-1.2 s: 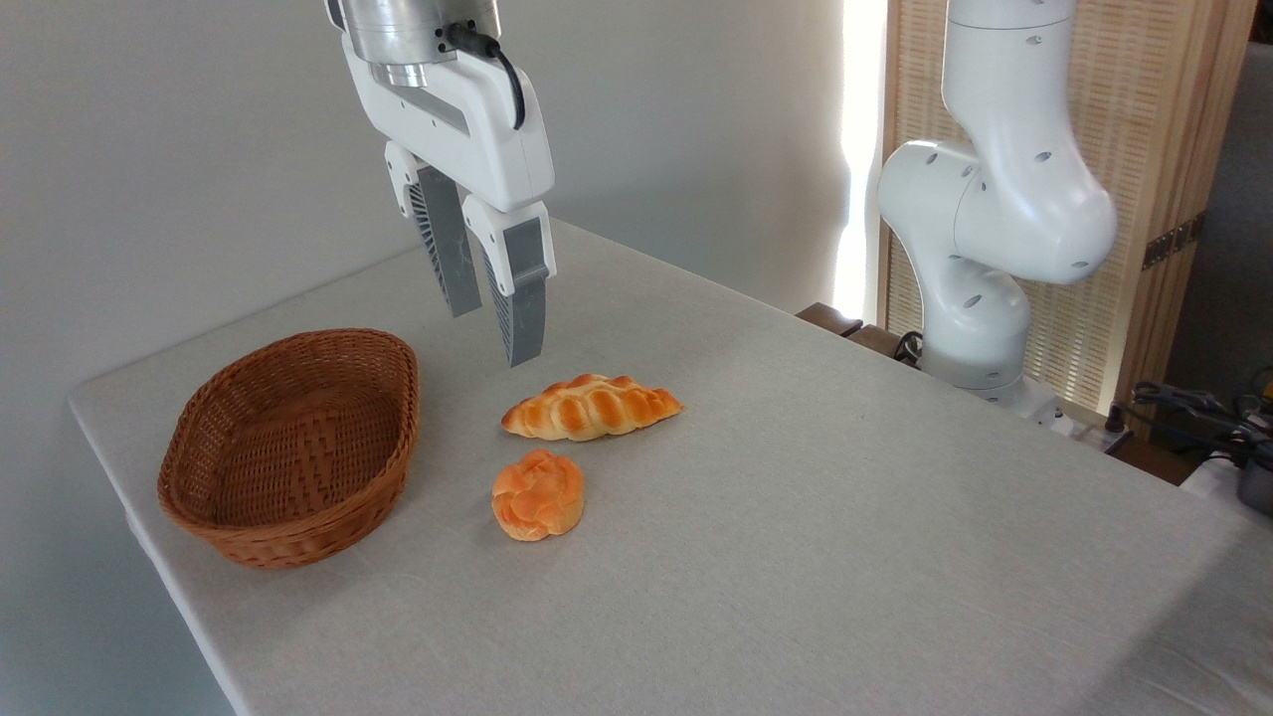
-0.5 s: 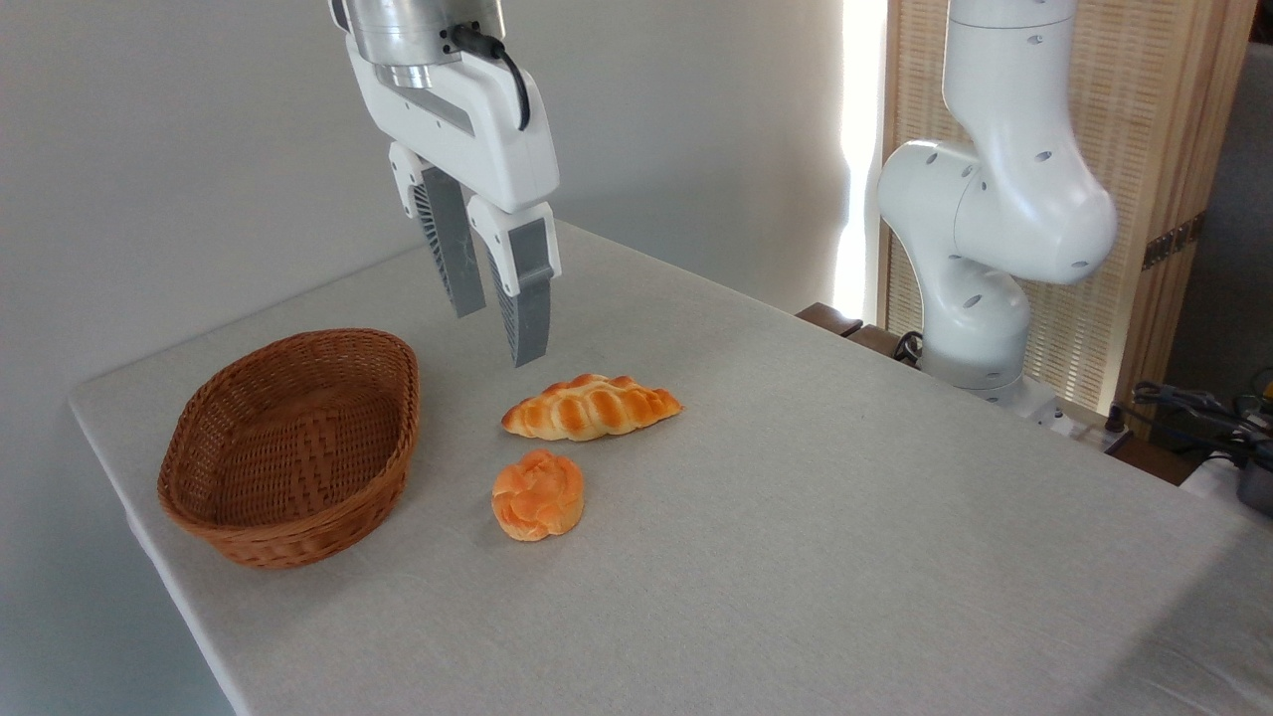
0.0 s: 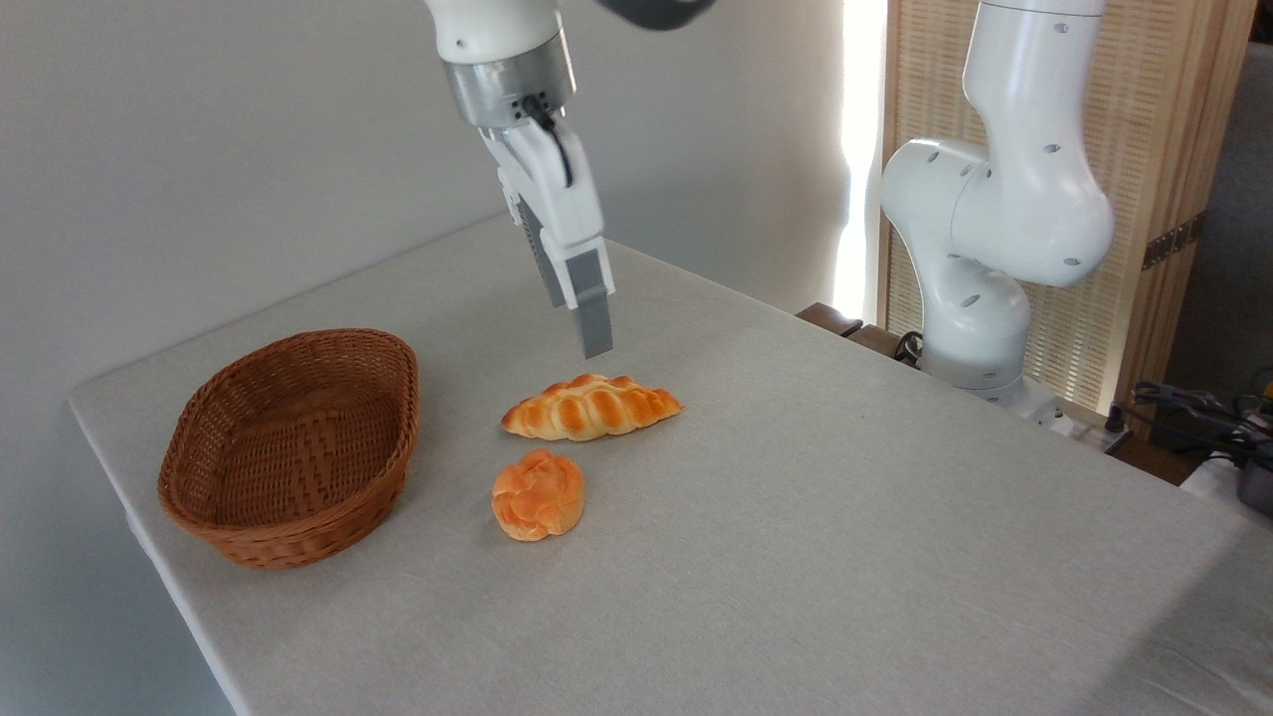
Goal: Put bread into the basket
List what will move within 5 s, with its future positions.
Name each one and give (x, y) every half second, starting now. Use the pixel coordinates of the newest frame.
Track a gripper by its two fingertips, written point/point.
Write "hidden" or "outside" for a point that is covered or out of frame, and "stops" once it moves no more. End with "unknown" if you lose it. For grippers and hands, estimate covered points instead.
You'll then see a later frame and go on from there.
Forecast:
long croissant bread: (591, 408) (591, 402) (591, 398) (591, 402) (591, 402) (607, 376) (416, 310) (292, 330) (290, 357) (288, 374) (288, 374)
robot gripper: (599, 354)/(565, 304) (593, 402)/(577, 353) (589, 439)/(587, 393) (589, 434)/(587, 402) (589, 430)/(587, 406) (601, 398)/(601, 376) (420, 330)/(418, 310) (302, 352)/(284, 328) (306, 361)/(279, 311) (348, 371)/(310, 310) (446, 383)/(392, 333)

